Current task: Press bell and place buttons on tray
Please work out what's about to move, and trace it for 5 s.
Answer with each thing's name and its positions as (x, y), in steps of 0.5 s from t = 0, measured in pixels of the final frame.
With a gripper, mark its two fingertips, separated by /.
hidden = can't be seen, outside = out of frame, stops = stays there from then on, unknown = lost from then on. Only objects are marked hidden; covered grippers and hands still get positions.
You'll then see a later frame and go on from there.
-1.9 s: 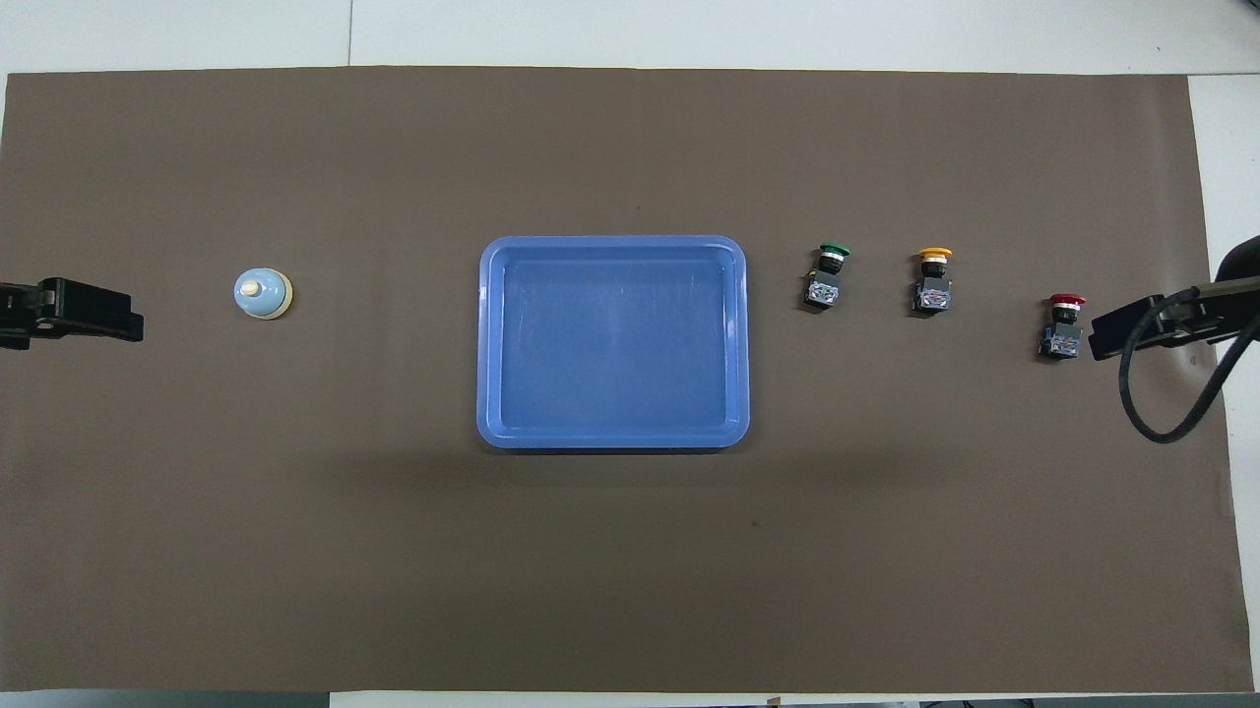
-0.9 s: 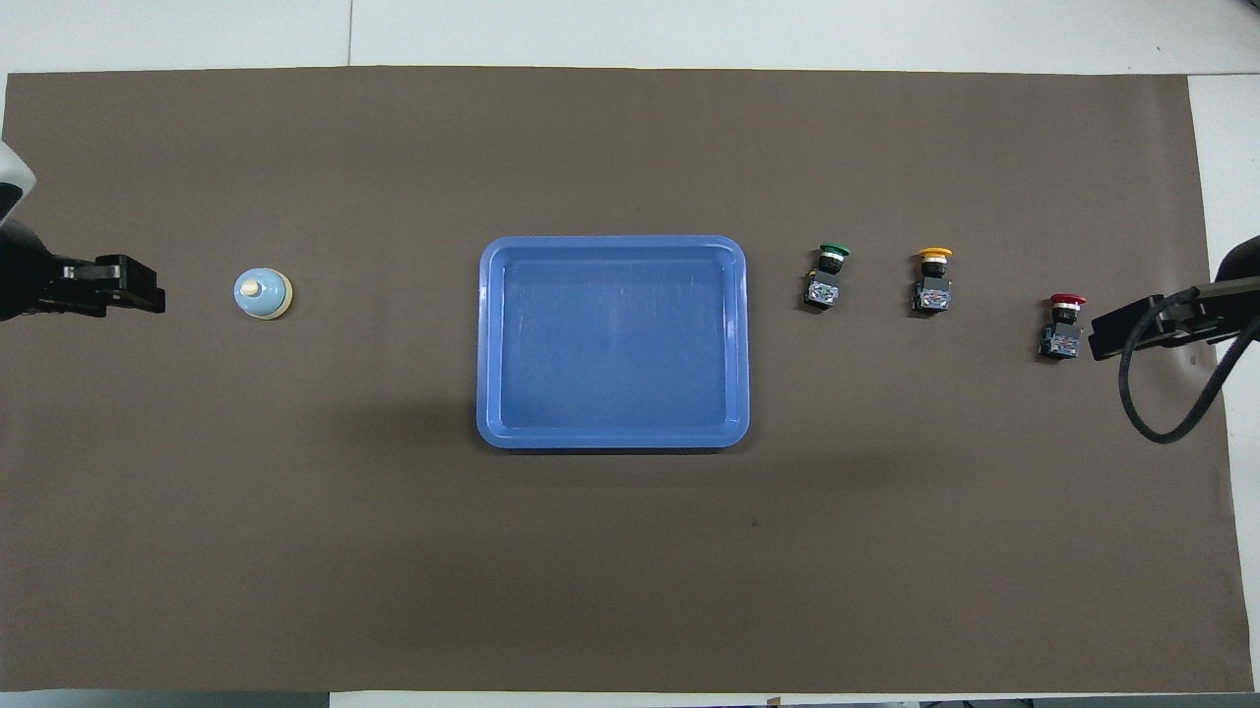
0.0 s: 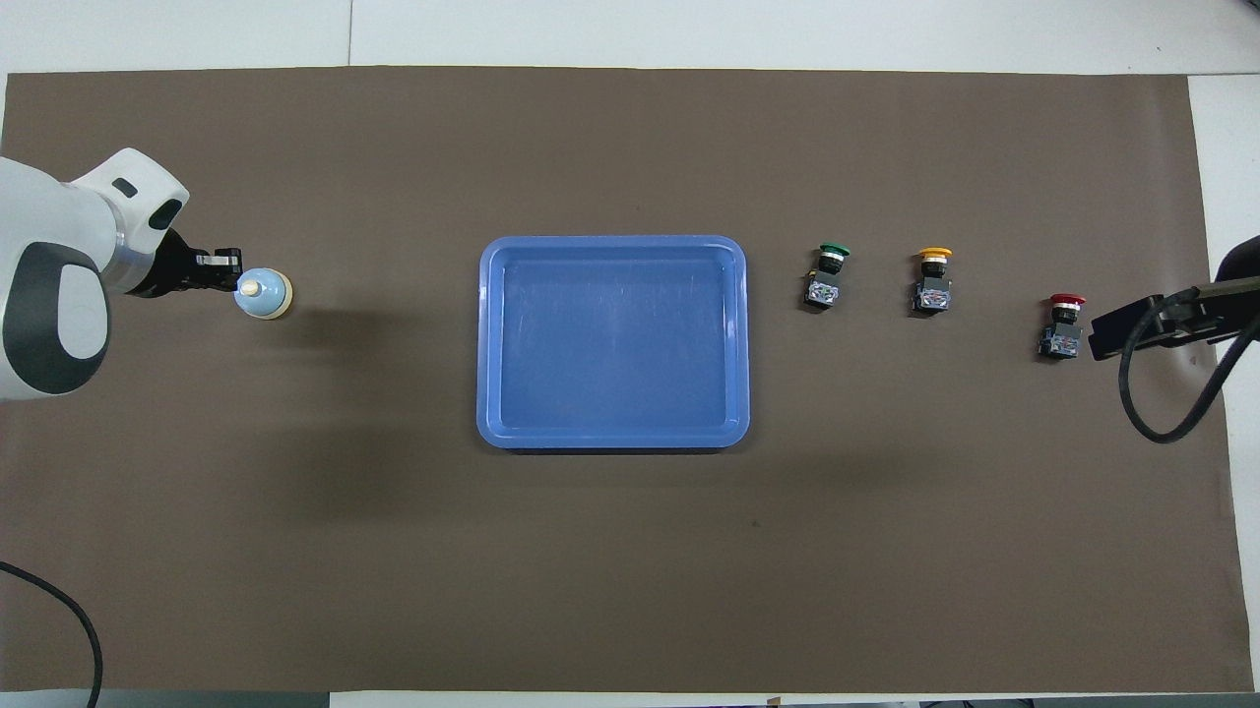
robot's left gripper: (223, 279)/(222, 279) (240, 280)/(239, 280) (246, 279)/(245, 279) (210, 279)/(208, 280) (149, 301)/(77, 311) (124, 331)/(21, 344) (123, 334)/(19, 347) (135, 344)/(31, 355) (129, 346)/(24, 358) stops
robot's right gripper: (1208, 330)/(1101, 346) (1208, 330)/(1101, 346) (1208, 330)/(1101, 346) (1208, 330)/(1101, 346) (1208, 330)/(1101, 346) (1208, 333)/(1101, 348) (1215, 344)/(1107, 360) (1109, 336)/(1006, 347) (940, 315)/(857, 312) (873, 292)/(802, 286) (860, 286)/(793, 279)

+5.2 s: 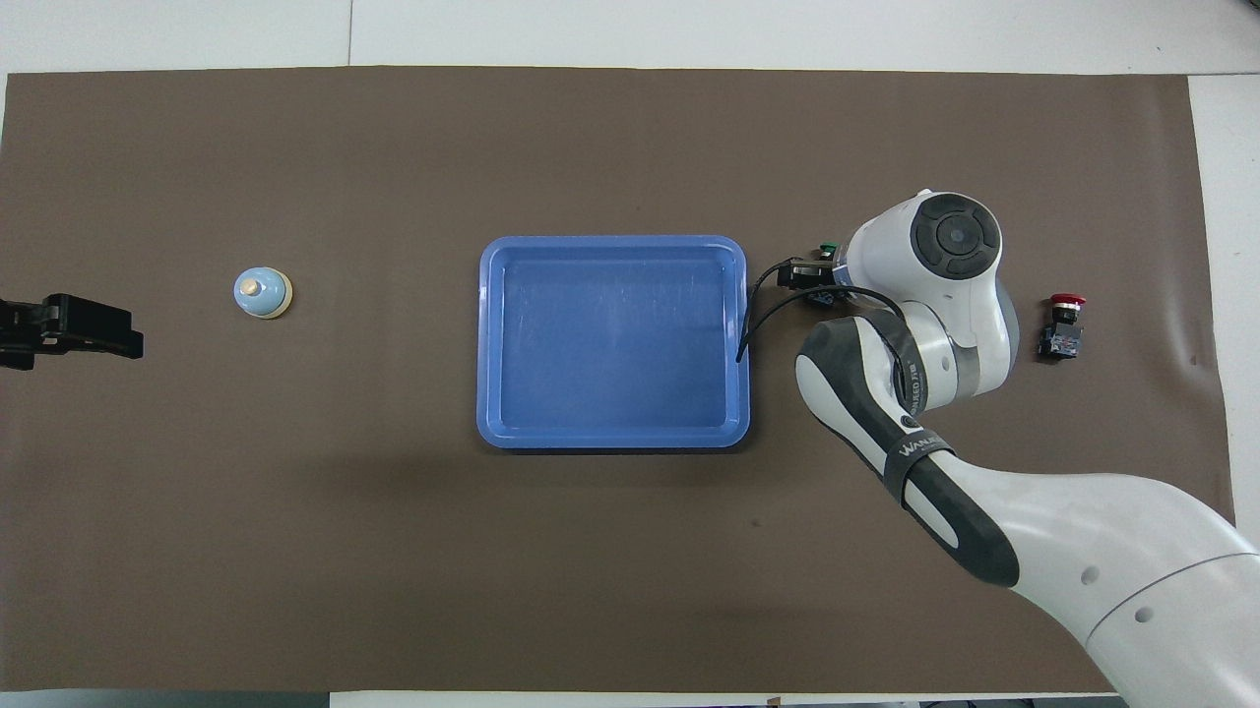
green push button: (827, 277) (827, 276) (770, 256) (675, 317) hidden (685, 332) stops
robot's right gripper: (857, 287)/(794, 280) (837, 284)/(807, 281) (790, 270)/(758, 267) (691, 324)/(659, 320) (694, 345)/(664, 341) (713, 346)/(653, 336) (839, 287)/(762, 269) (995, 274)/(918, 264) (991, 299)/(921, 290) (968, 309)/(909, 302) (947, 305)/(917, 303)

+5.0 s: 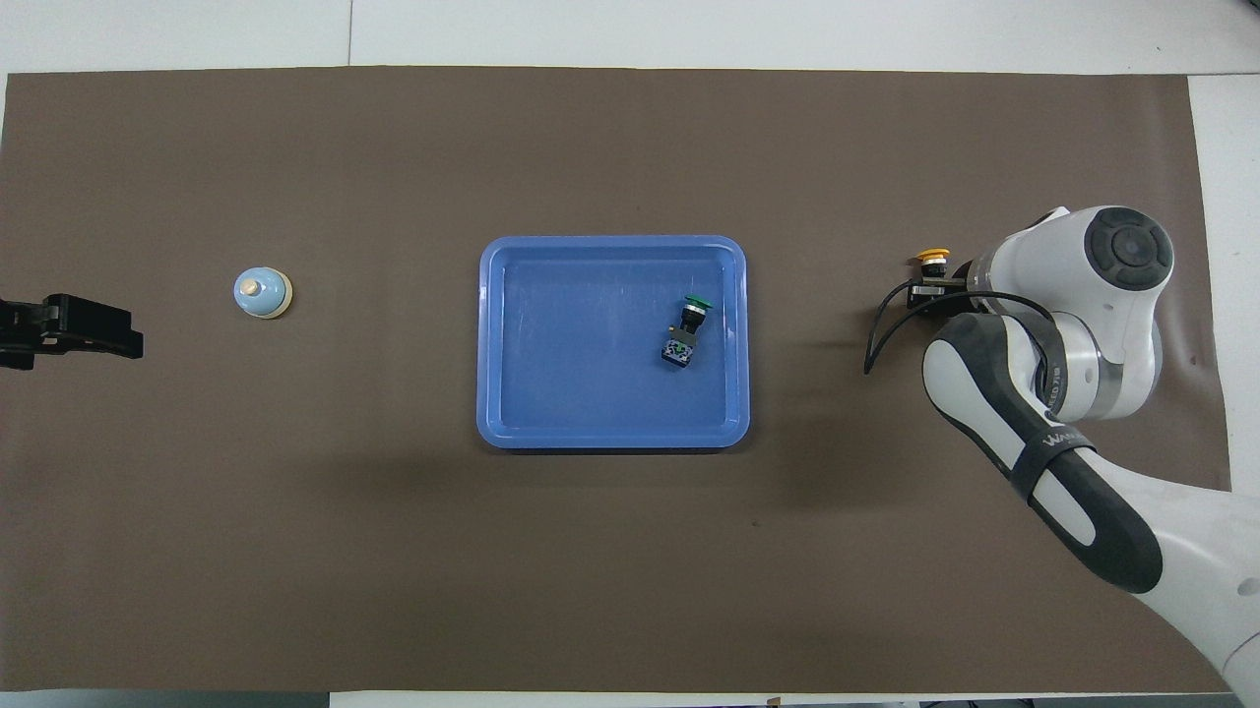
yellow push button: (933, 281) (876, 251) (717, 279) hidden hidden hidden hidden (616, 332) stops
robot's right gripper: (948, 306)/(918, 303) (891, 276)/(858, 275) (729, 315)/(694, 314) (632, 352)/(600, 350) (633, 355)/(603, 352) (645, 357)/(593, 352) (704, 314)/(629, 298) (916, 267)/(833, 248) (1096, 278)/(1014, 266) (1125, 326)/(1051, 313) (1112, 337)/(1041, 324)

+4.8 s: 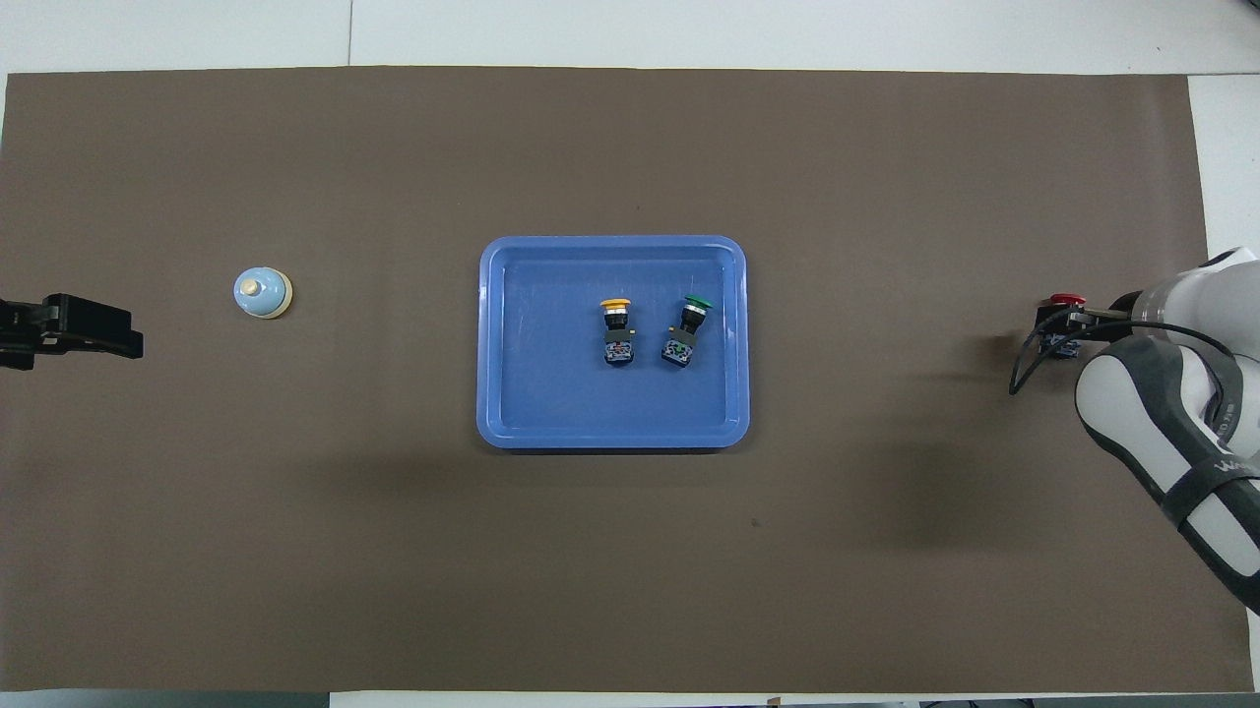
red push button: (1063, 326) (1063, 326) (1045, 314) hidden hidden hidden hidden hidden (547, 346) stops
robot's right gripper: (1116, 337)/(1045, 324) (1091, 341)/(1040, 332) (1067, 332)/(1037, 328) (971, 287)/(937, 284) (764, 304)/(728, 303) (612, 334)/(578, 335) (564, 355)/(533, 357) (563, 357)/(533, 359) (613, 337)/(541, 335) (755, 266)/(672, 252) (984, 225)/(891, 223)

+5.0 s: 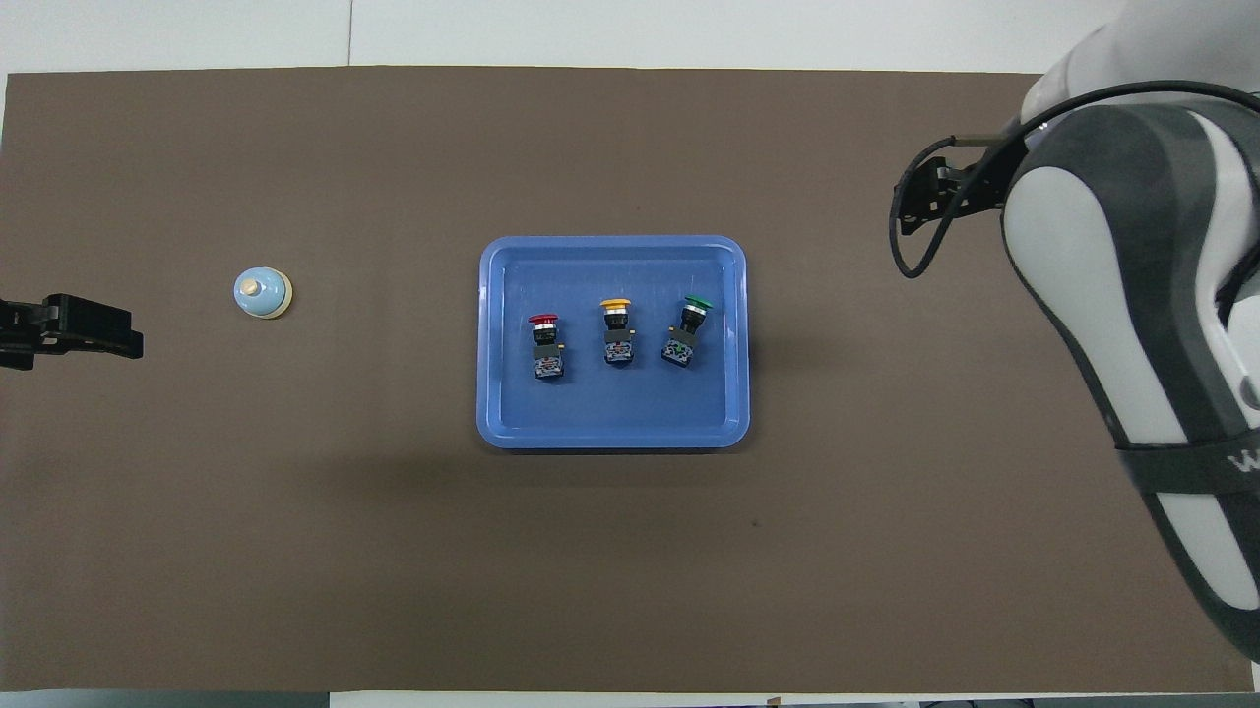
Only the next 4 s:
robot's left gripper: (124, 346)/(19, 359) (124, 346)/(19, 359) (134, 298)/(95, 303) (199, 264)/(198, 264) (223, 269)/(222, 269) (233, 272)/(233, 272) (192, 273)/(184, 274) (113, 300)/(26, 307) (127, 332)/(20, 342)
robot's right gripper: (997, 224)/(904, 223) (1170, 277)/(1064, 283) (1185, 328)/(1077, 334) (1203, 329)/(1092, 335) stops

